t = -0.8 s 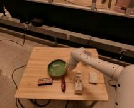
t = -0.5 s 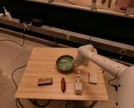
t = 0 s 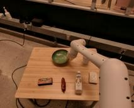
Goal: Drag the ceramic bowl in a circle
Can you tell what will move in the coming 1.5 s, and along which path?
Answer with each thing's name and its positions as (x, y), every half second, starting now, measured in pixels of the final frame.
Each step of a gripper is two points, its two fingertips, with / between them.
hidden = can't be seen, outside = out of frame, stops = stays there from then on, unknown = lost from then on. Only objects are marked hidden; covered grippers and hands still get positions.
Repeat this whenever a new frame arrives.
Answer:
green ceramic bowl: (61, 57) (52, 61) (47, 65) (52, 67)
robot's right gripper: (69, 61)/(68, 60) (60, 59)/(60, 59) (57, 68)/(56, 68) (65, 69)/(64, 69)

